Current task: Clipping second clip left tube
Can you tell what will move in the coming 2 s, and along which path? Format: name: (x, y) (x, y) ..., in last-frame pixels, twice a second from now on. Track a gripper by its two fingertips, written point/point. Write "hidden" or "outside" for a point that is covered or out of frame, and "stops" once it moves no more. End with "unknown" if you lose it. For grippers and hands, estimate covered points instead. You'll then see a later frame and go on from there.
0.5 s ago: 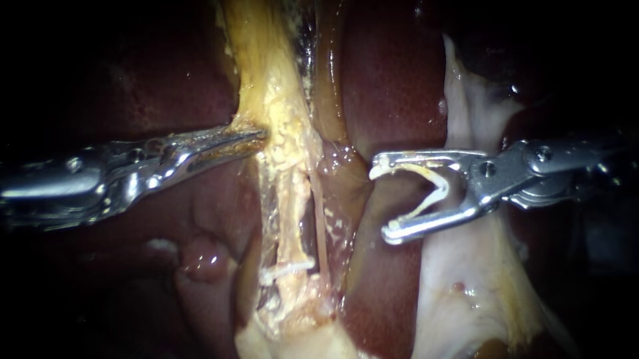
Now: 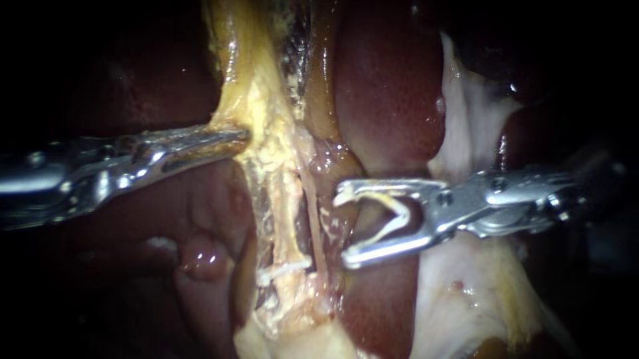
white surgical clip: (378, 219) (327, 240) (321, 235) (309, 245) (293, 261)
left gripper: (249, 133)/(246, 146) (239, 135)/(236, 147) (233, 136)/(229, 148) stops
right gripper: (336, 188)/(343, 260) (295, 213)/(301, 275) (290, 210)/(291, 268) (283, 221)/(278, 279) (270, 235)/(262, 298)

